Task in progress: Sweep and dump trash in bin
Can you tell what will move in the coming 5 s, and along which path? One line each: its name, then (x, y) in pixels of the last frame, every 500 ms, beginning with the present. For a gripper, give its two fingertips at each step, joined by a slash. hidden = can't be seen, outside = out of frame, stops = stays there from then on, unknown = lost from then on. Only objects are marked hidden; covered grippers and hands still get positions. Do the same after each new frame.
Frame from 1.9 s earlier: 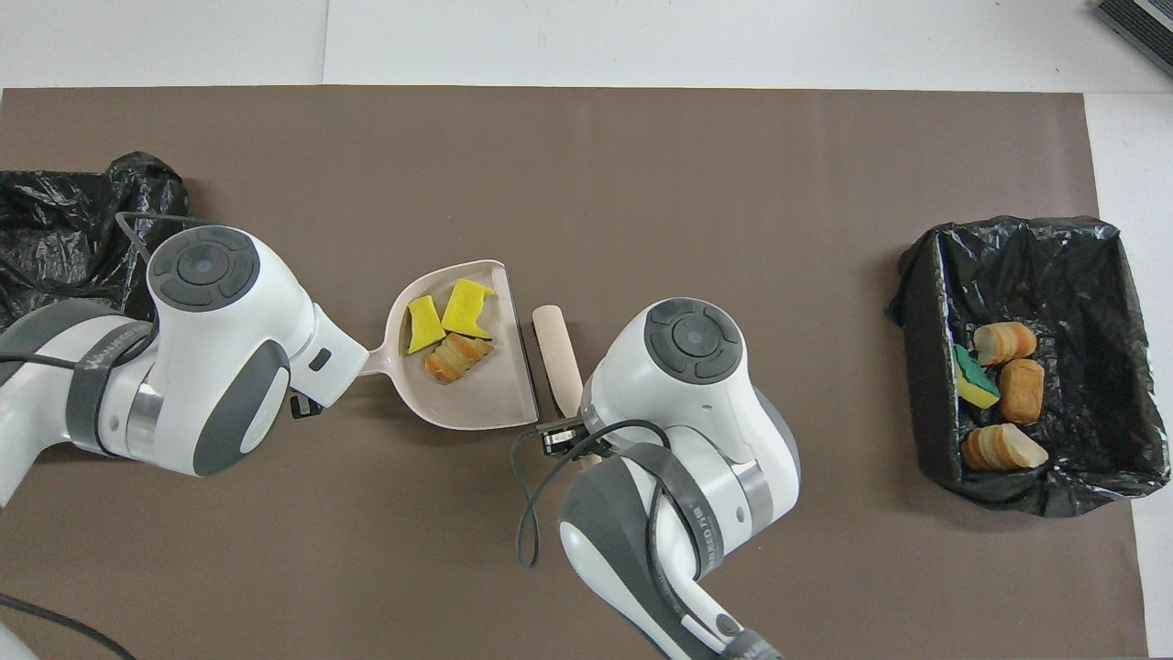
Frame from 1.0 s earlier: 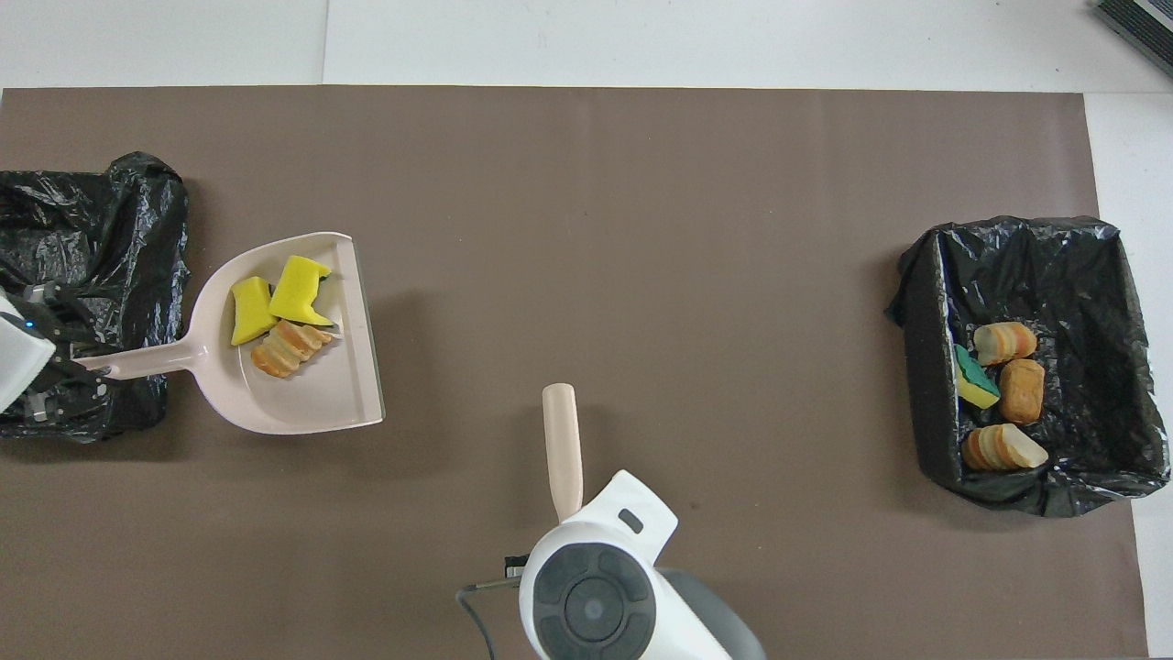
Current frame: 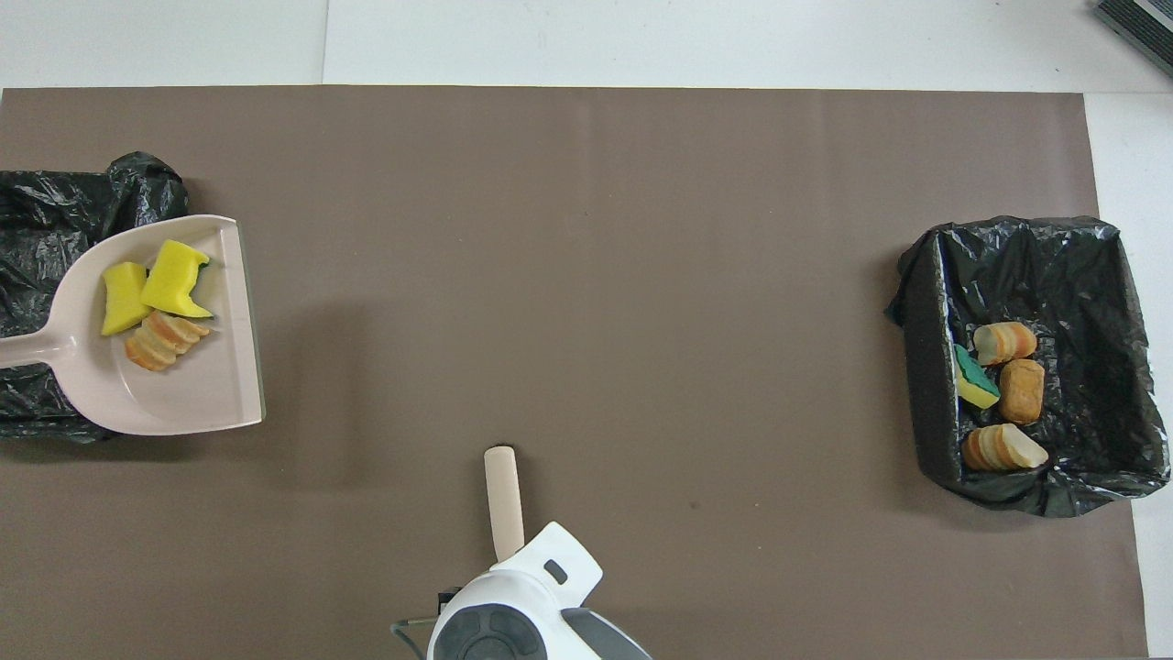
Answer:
pale pink dustpan: (139, 330) (56, 291) (19, 289) (9, 288) (5, 255) hidden (2, 176) hidden hidden hidden (227, 139)
large yellow sponge piece: (178, 279) (74, 245) (15, 247) (3, 249) (21, 250) (42, 257) stops
small yellow sponge piece: (125, 297) (57, 262) hidden hidden hidden hidden (14, 264) (18, 235) hidden hidden hidden
croissant piece: (165, 339) (64, 306) (9, 300) (3, 294) (41, 313) (74, 336) stops
robot's left gripper: outside outside outside outside outside outside outside outside outside outside (126, 256)/(98, 234)
robot's right gripper: (542, 595)/(486, 596) (657, 515)/(568, 524) (829, 391)/(741, 412) (1014, 322)/(924, 348) (1103, 318)/(1009, 325) (1113, 331)/(1019, 330) (1117, 331)/(1022, 330) (1124, 332)/(1029, 329) (1147, 332)/(1047, 330) (1145, 337)/(1043, 337) (1135, 337)/(1034, 338)

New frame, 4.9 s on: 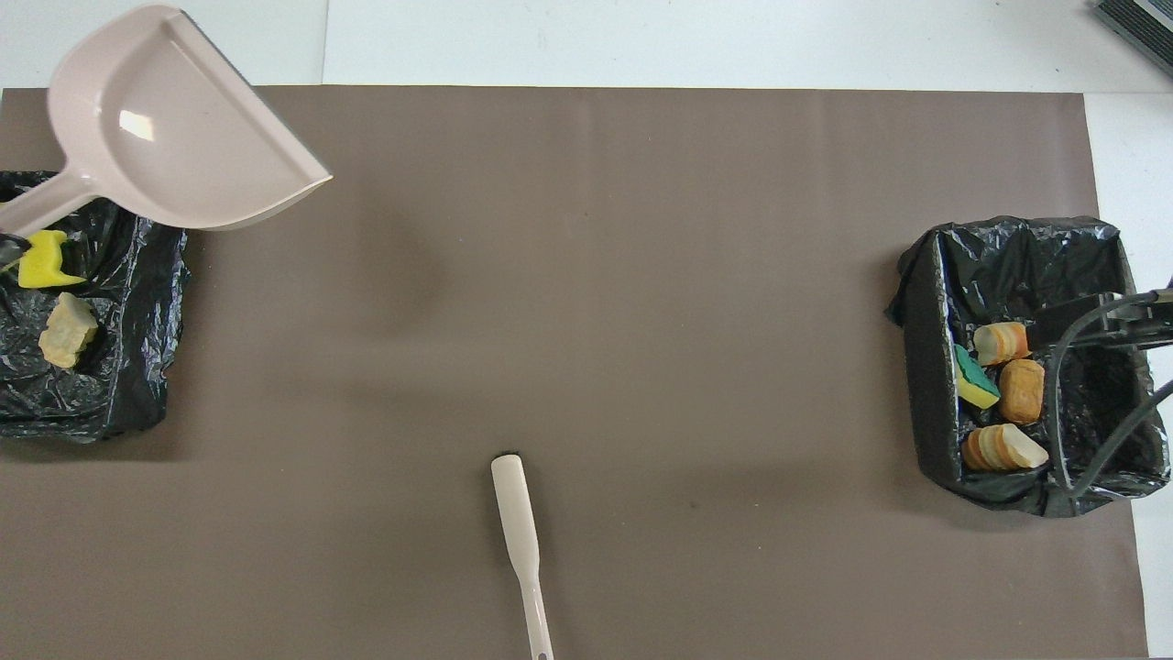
pale pink dustpan: (159, 134) (348, 157) (463, 196) (546, 236) (548, 245) (552, 255) (546, 262) stops
robot's left gripper: (19, 245)/outside (274, 277)/(245, 264) (460, 314)/(435, 307) (520, 345)/(496, 338) (527, 348)/(503, 344) (542, 357)/(519, 354) (541, 361)/(515, 359) (554, 354)/(486, 352) (440, 280)/(368, 290) (265, 293)/(187, 294) (169, 306)/(73, 304)
robot's right gripper: (1136, 337)/(1034, 338) (1136, 336)/(1035, 338) (1118, 316)/(1018, 316) stops

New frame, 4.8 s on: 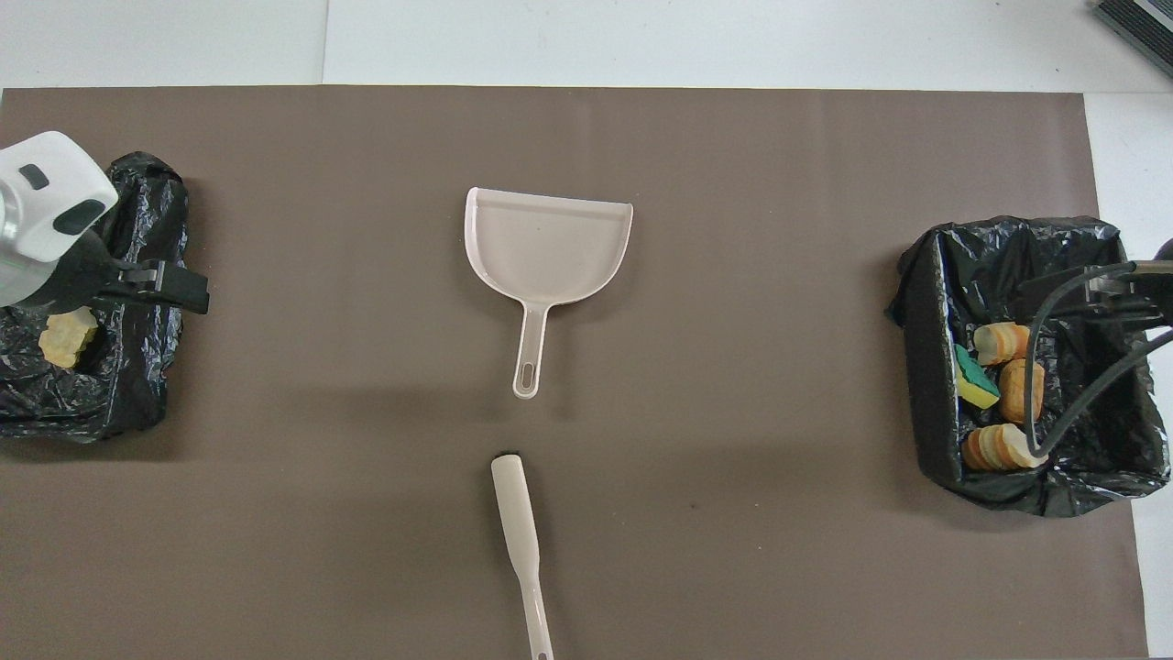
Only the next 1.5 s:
robot's left gripper: (201, 300)/(113, 298) (141, 324)/(38, 323) (106, 344)/outside (83, 348)/outside

